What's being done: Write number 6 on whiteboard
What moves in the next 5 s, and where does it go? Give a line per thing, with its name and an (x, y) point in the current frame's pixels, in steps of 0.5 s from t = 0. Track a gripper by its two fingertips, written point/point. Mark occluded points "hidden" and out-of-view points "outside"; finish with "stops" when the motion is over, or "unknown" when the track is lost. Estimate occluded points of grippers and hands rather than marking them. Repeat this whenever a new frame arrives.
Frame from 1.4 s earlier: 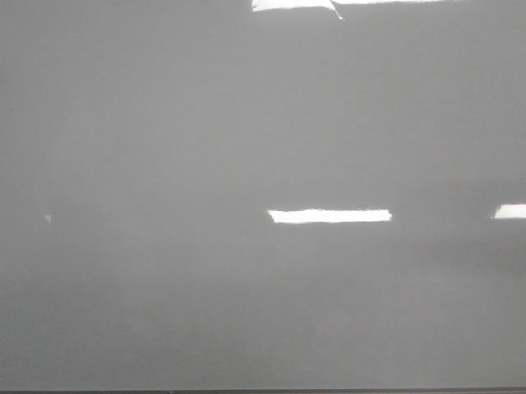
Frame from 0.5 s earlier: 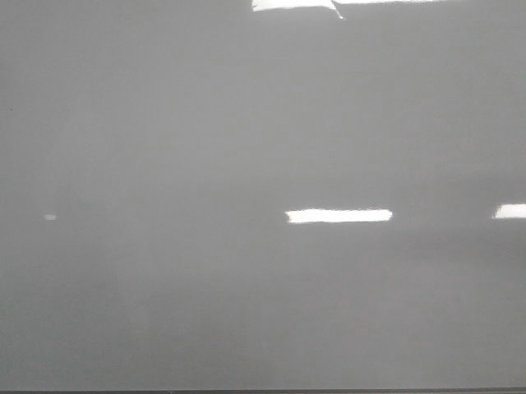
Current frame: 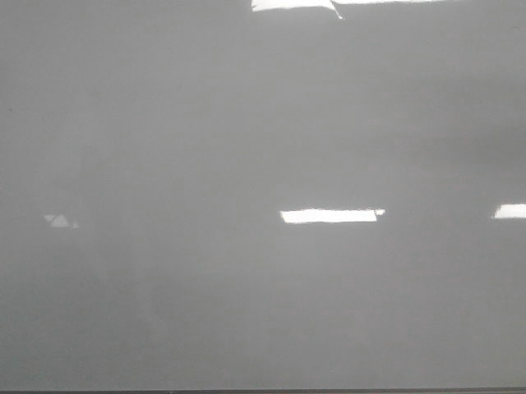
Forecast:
white marker with taped red magnet: hidden hidden hidden hidden hidden hidden hidden hidden (7, 53) (132, 82) (254, 125)
left gripper: outside outside outside outside outside outside outside outside outside (100, 166)/(120, 144) (197, 219)/(220, 198)
right gripper: outside outside outside outside outside outside outside outside outside (523, 89)/(510, 76) (398, 129)/(353, 94)

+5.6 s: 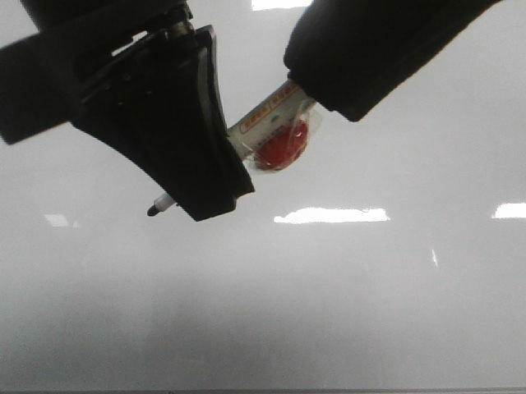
white marker with taped red magnet: (270, 117) (265, 121) (499, 35) (467, 30) (435, 25) (402, 41) (393, 70) (405, 57) (431, 60) stops
left gripper: (215, 210)/(239, 190) (205, 213)/(231, 190) (2, 46)/(14, 27) outside outside outside outside (3, 12)/(13, 0) (168, 47)/(190, 20) (327, 129)/(351, 94) (376, 156)/(400, 122)
right gripper: (341, 111)/(296, 70) (339, 108)/(294, 70) outside outside outside (428, 40)/(420, 22) (421, 68)/(410, 49) (482, 46)/(459, 24) (524, 29)/(487, 3) stops

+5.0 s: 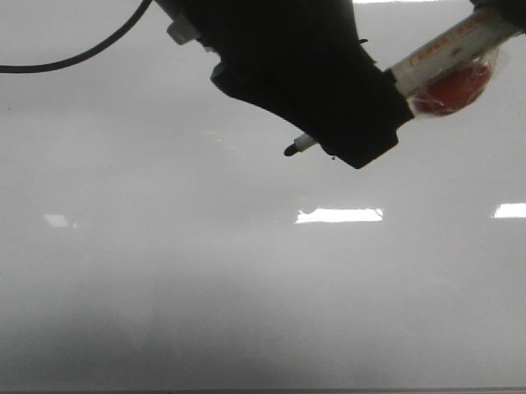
white marker with taped red magnet: (432, 61) (406, 71) (48, 50) hidden hidden hidden hidden hidden hidden hidden hidden
left gripper: (376, 156)/(400, 121) (357, 158)/(381, 127) (15, 97)/(30, 79) outside outside outside outside outside outside outside outside

